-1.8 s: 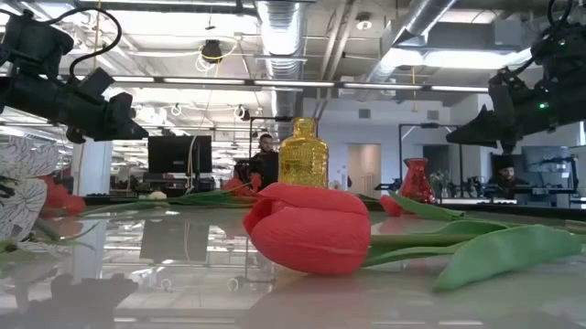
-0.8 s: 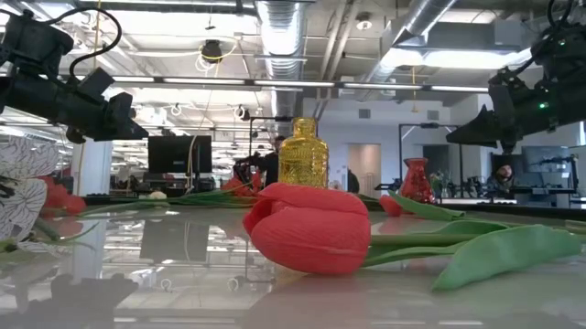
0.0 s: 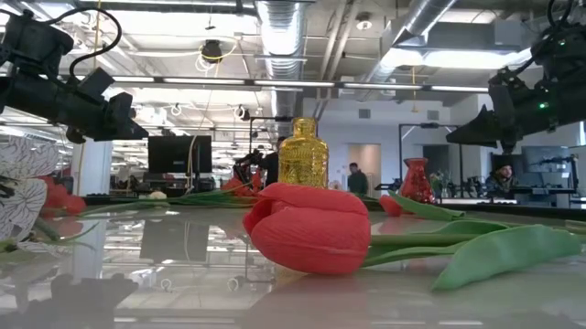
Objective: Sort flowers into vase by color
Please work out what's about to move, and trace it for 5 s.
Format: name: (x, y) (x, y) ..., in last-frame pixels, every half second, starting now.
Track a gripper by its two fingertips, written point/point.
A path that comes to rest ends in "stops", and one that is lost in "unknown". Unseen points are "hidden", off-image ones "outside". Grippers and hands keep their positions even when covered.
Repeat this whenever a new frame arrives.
bunch of small red flowers: (223, 193) (223, 193) (223, 193) (223, 193) (223, 193) (223, 193) (223, 193) (255, 118) (285, 39) (280, 22) (256, 85)
robot's left gripper: (142, 137)/(147, 135) (145, 137)/(149, 133) (150, 133)/(153, 125) (162, 76)/(163, 68) (172, 117)/(176, 112) (166, 174)/(175, 171) (170, 205)/(177, 207) (207, 156)/(207, 156) (251, 21)/(251, 21) (270, 3)/(270, 3) (270, 5)/(270, 5)
robot's right gripper: (446, 140)/(447, 142) (446, 140)/(447, 142) (442, 119)/(443, 122) (450, 30)/(449, 35) outside/(407, 3) (376, 6)/(376, 12) (372, 13)/(373, 31) (373, 15)/(374, 32) outside/(328, 17) outside/(286, 13) (286, 11)/(287, 16)

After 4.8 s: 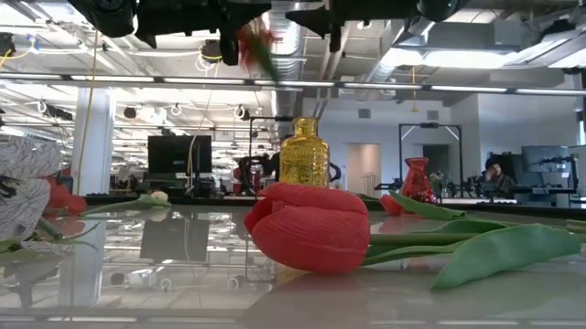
bunch of small red flowers: (257, 48) (253, 141) (251, 196) (251, 196) (251, 196) (282, 90) (289, 5) (269, 8) (276, 7) (277, 7) (284, 7)
robot's left gripper: (271, 3)/(271, 3) (245, 47)/(245, 47) (206, 172)/(211, 169) (206, 210)/(211, 209) (205, 207)/(205, 207) (244, 104)/(244, 104) (271, 16)/(271, 16) (278, 1)/(278, 1) (278, 6)/(278, 6) (279, 9)/(279, 9) (280, 24)/(280, 23)
robot's right gripper: outside/(285, 15) (302, 17)/(303, 24) (298, 17)/(306, 44) (300, 20)/(307, 48) (301, 24)/(308, 51) (295, 22)/(302, 50) (283, 14)/(290, 42) outside/(287, 19) (284, 2)/(287, 31) outside/(285, 4) outside

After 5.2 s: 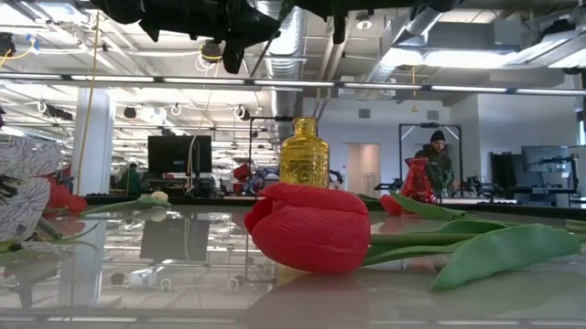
bunch of small red flowers: (287, 7) (327, 25) (368, 43) (409, 60) (410, 73) (401, 106) (412, 111) stops
bunch of small red flowers: (57, 203) (57, 203) (57, 203) (57, 203) (57, 203) (57, 203) (57, 203) (57, 203) (57, 203) (60, 206) (93, 138)
robot's left gripper: (279, 33)/(279, 27) (237, 72)/(242, 58) (229, 101)/(236, 88) (233, 98)/(240, 85) (233, 98)/(240, 85) (234, 96)/(240, 83) (235, 65)/(229, 42) (134, 90)/(107, 65) (73, 145)/(26, 138) (46, 222)/outside (120, 141)/(118, 141)
robot's right gripper: outside (356, 5)/(357, 7) (406, 58)/(407, 59) (409, 89)/(410, 89) (408, 94)/(415, 98) (436, 87)/(448, 103) outside/(412, 41) (387, 36)/(377, 72) (361, 73)/(360, 112) outside/(353, 49) outside/(366, 4)

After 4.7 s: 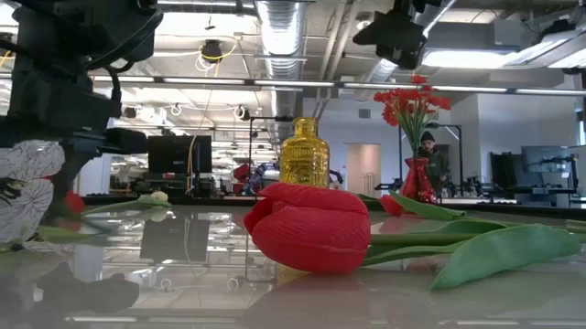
bunch of small red flowers: (60, 207) (104, 103) (110, 52) (143, 36) (175, 27) (181, 32) (215, 24) (282, 13) (328, 79) (388, 179) (383, 191)
robot's left gripper: (45, 215)/(34, 215) (159, 88)/(158, 88) (178, 51)/(178, 50) (203, 47)/(203, 46) (227, 32)/(227, 31) (233, 40)/(234, 37) (240, 35)/(242, 9) outside (219, 33)/(224, 13) (231, 42)/(237, 23) (236, 42)/(242, 24)
robot's right gripper: outside/(362, 44) outside outside (270, 17)/(262, 3) (282, 49)/(273, 35) (267, 41)/(265, 36) (295, 34)/(295, 34) (369, 21)/(369, 21) (394, 32)/(394, 32) (464, 131)/(465, 131) (473, 162)/(484, 172)

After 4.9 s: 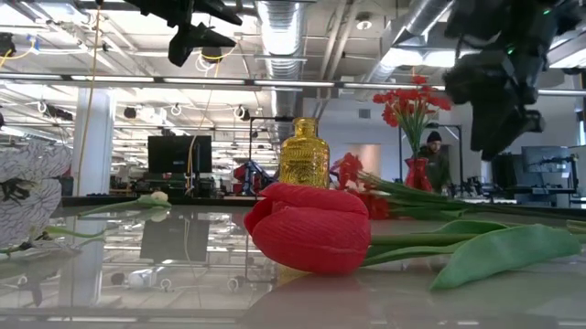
bunch of small red flowers: (383, 191) (383, 192) (377, 166) (366, 90) (374, 41) (380, 61) (386, 78) (388, 87) (390, 96) (392, 101) (392, 101)
robot's left gripper: (236, 43)/(241, 25) (237, 41)/(241, 22) (237, 41)/(241, 22) (237, 41)/(242, 22) (236, 42)/(242, 23) (234, 47)/(240, 28) (234, 48)/(240, 29) (234, 47)/(240, 29) (235, 46)/(240, 27) (234, 48)/(239, 30) (241, 61)/(246, 43)
robot's right gripper: (474, 153)/(486, 162) (479, 198)/(479, 202) (476, 215)/(476, 215) (394, 102)/(395, 103) (383, 88)/(383, 88) (391, 107)/(392, 107) (393, 118)/(397, 119) (393, 120)/(406, 123) (409, 99)/(414, 110) (451, 146)/(456, 161) (465, 217)/(472, 220)

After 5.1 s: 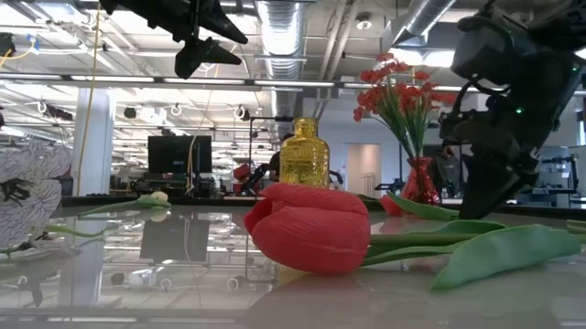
red tulip with green leaves: (420, 207) (401, 209) (396, 143) (391, 77) (385, 11) (385, 22) (384, 33) (383, 42) (383, 51) (398, 61) (419, 69)
robot's left gripper: (241, 61)/(246, 43) (241, 58)/(247, 40) (241, 58)/(247, 40) (265, 32)/(267, 9) (273, 36)/(275, 12) (272, 41)/(276, 17) (271, 44)/(277, 21) (271, 45)/(277, 23) (270, 47)/(276, 24) stops
robot's right gripper: (461, 224)/(468, 225) (464, 237)/(464, 237) (395, 103)/(395, 103) outside (386, 28)/(386, 28) (394, 57)/(394, 57) (393, 60)/(393, 60) (385, 77)/(385, 77) (386, 80)/(390, 80) (408, 87)/(413, 87) (425, 112)/(428, 114)

